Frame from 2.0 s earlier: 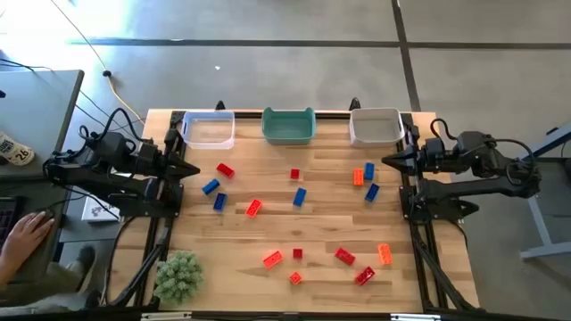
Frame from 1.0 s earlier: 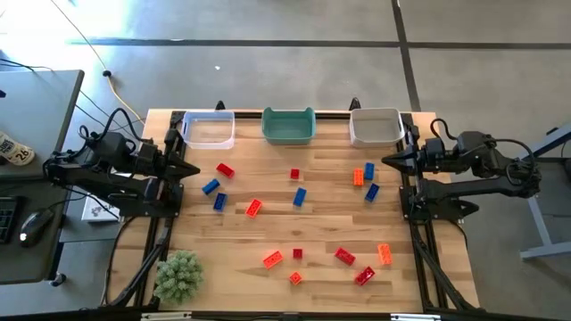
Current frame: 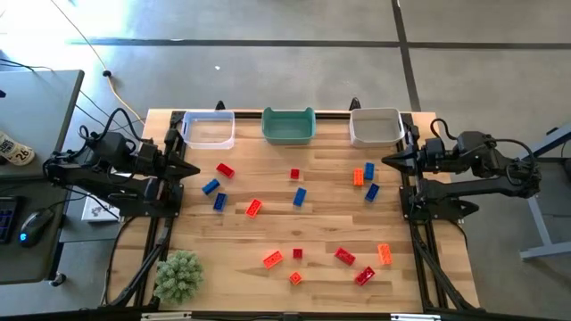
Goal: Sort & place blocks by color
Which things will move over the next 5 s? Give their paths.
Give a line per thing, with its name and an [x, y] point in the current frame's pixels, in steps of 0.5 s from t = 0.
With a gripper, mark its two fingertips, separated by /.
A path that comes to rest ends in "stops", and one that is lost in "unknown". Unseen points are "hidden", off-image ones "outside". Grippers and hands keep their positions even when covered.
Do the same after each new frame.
robot's left gripper: [202, 172]/[202, 172] [202, 169]/[202, 169] [221, 158]/[221, 163] [240, 134]/[246, 146] [249, 141]/[258, 150] [265, 150]/[271, 161] [263, 163]/[270, 170] [265, 175]/[272, 182] [252, 180]/[263, 188] [250, 193]/[261, 201] [248, 201]/[259, 209]

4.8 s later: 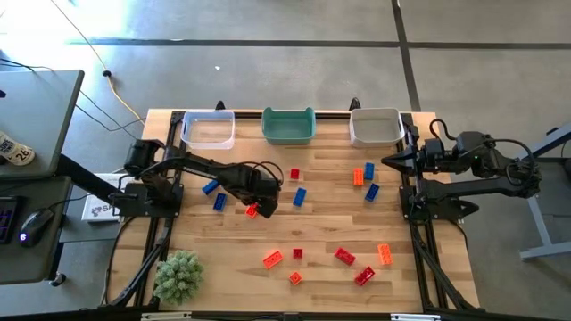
orange brick: [254, 208] [254, 208] [251, 209] [241, 164] [231, 119] [225, 124] [218, 129] [219, 131] stops
robot's left gripper: [249, 199]/[260, 206] [249, 204]/[258, 211] [252, 205]/[256, 210] [252, 167]/[256, 171] [226, 122]/[232, 125] [212, 123]/[218, 126] [214, 129]/[221, 131] [214, 129]/[223, 132] [225, 122]/[235, 126] [242, 109]/[250, 116] [247, 111]/[254, 120]
robot's right gripper: [381, 161]/[381, 161] [381, 161]/[381, 161] [381, 161]/[381, 161] [381, 161]/[381, 161] [381, 161]/[381, 161] [381, 161]/[381, 161] [381, 161]/[381, 161] [381, 161]/[381, 161] [381, 155]/[381, 155] [388, 127]/[388, 127] [365, 129]/[365, 129]

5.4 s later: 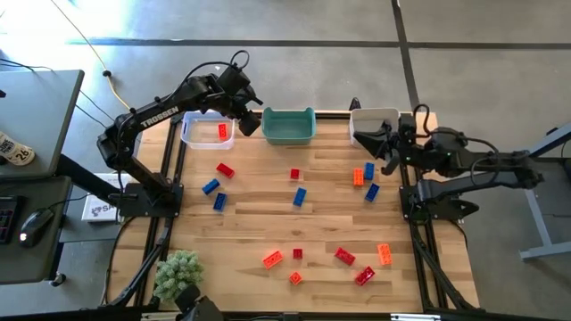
robot's left gripper: [247, 111]/[254, 120] [247, 111]/[253, 119] [247, 111]/[253, 119] [247, 110]/[253, 119] [247, 110]/[253, 119] [247, 110]/[253, 119] [247, 110]/[254, 119] [250, 107]/[256, 116] [249, 108]/[257, 116] [257, 118]/[264, 127] [263, 130]/[270, 138]
robot's right gripper: [354, 134]/[354, 134] [347, 139]/[348, 138] [357, 159]/[368, 155] [367, 174]/[380, 176] [369, 183]/[381, 188] [369, 189]/[379, 195] [369, 193]/[380, 199] [371, 195]/[377, 197] [362, 169]/[368, 170] [375, 120]/[381, 119] [376, 119]/[382, 118]

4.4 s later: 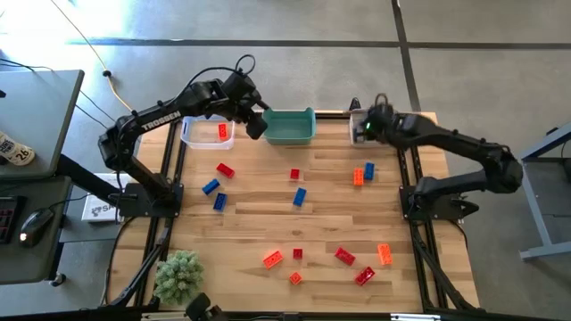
robot's left gripper: [255, 115]/[262, 124] [263, 129]/[270, 138] [262, 129]/[268, 138] [249, 126]/[256, 135] [228, 128]/[236, 137] [223, 130]/[224, 142] [225, 144]/[220, 154] [234, 145]/[229, 155] [237, 151]/[231, 162] [224, 162]/[217, 172] [229, 164]/[222, 174]
robot's right gripper: [371, 128]/[377, 127] [380, 117]/[385, 116] [369, 129]/[374, 127] [367, 126]/[378, 122] [373, 113]/[385, 111] [372, 113]/[384, 110] [368, 115]/[380, 112] stops

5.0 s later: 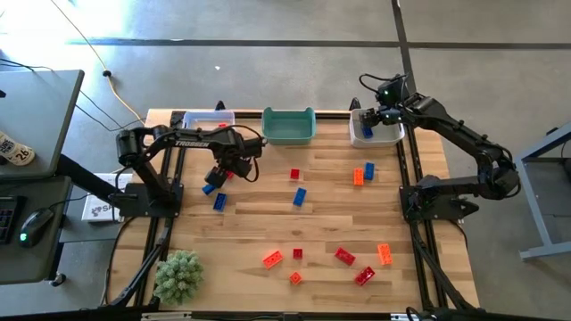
red brick: [225, 169] [225, 171] [226, 171] hidden hidden [282, 113] [281, 122] [286, 127] stops
robot's left gripper: [229, 164]/[222, 174] [227, 165]/[220, 175] [225, 167]/[222, 172] [236, 165]/[234, 170] [273, 130]/[274, 136] [281, 109]/[282, 115] [282, 114]/[284, 123] [281, 113]/[284, 125] [267, 119]/[273, 131] [257, 131]/[263, 142] [257, 132]/[263, 143]
robot's right gripper: [367, 117]/[378, 114] [367, 117]/[378, 114] [367, 117]/[378, 114] [361, 120]/[372, 118] [350, 133]/[360, 131] [345, 142]/[355, 139] [342, 147]/[352, 144] [337, 149]/[344, 143] [315, 159]/[316, 145] [301, 181]/[297, 168] [302, 196]/[294, 186]

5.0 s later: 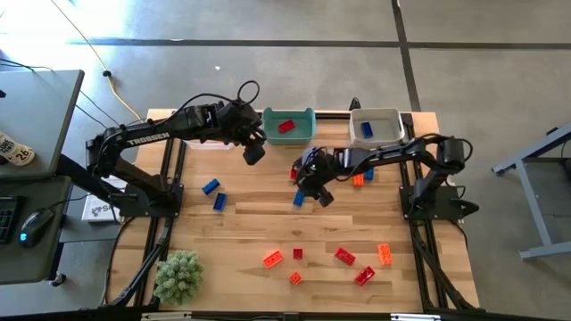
blue brick: [300, 197] [300, 197] [299, 197] [297, 196] [309, 181] hidden hidden hidden [387, 134] stops
robot's left gripper: [257, 132]/[263, 143] [257, 132]/[263, 143] [257, 132]/[263, 143] [257, 132]/[263, 143] [257, 132]/[263, 143] [257, 132]/[263, 143] [257, 134]/[264, 144] [255, 136]/[263, 146] [233, 140]/[245, 149] [217, 159]/[229, 168] [206, 174]/[218, 184]
robot's right gripper: [302, 196]/[294, 186] [303, 202]/[295, 193] [302, 203]/[294, 194] [301, 201]/[298, 196] [311, 184]/[311, 178] [336, 136]/[341, 130] [370, 121]/[377, 119] [375, 129]/[382, 126] [373, 132]/[383, 127] [372, 126]/[381, 123] [368, 123]/[378, 119]

